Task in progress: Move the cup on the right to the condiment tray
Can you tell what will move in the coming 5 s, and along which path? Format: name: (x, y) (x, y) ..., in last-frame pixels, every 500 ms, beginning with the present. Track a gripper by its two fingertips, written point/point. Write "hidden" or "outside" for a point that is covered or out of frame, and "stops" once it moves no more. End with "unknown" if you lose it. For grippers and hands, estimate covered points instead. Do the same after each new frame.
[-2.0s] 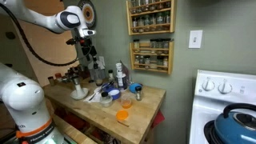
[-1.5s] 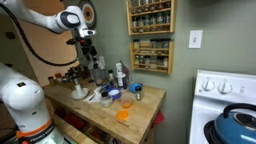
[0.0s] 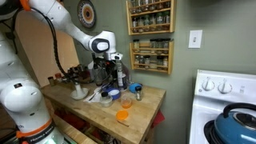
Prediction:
blue cup with white contents: (114, 94) (114, 94) (114, 94) (114, 94) (113, 92) (110, 89) (108, 86) (103, 81) (96, 75) (85, 69) (77, 67)
gripper: (114, 82)/(109, 78) (117, 89)/(112, 84) (118, 89)/(114, 84) (122, 95)/(118, 91) (121, 97)/(120, 95) (119, 94)/(118, 93) (114, 89)/(113, 88) (104, 78)/(104, 78) (99, 74)/(98, 73) (92, 68)/(91, 67) (81, 67)/(81, 66)

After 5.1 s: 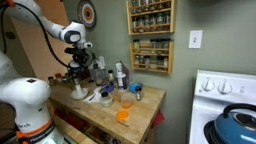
blue cup with white contents: (75, 67) (74, 68) (70, 72) (70, 74) (70, 76) (70, 78) (70, 79) (71, 80) stops
gripper: (82, 67)/(81, 66) (80, 66)/(79, 66) (76, 69)/(75, 69) (76, 70)/(75, 70) (75, 73)/(75, 73) (76, 74)/(75, 75) (76, 76)/(76, 76) (77, 78)/(76, 78) (78, 79)/(77, 79) (80, 79)/(75, 80) (79, 74)/(71, 76)

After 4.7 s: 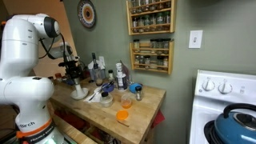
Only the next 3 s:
gripper: (80, 76)/(73, 78) (77, 76)/(71, 77) (76, 77)/(75, 78) (77, 80)/(77, 80) (78, 80)/(78, 80) (74, 82)/(74, 82) (72, 82)/(71, 82)

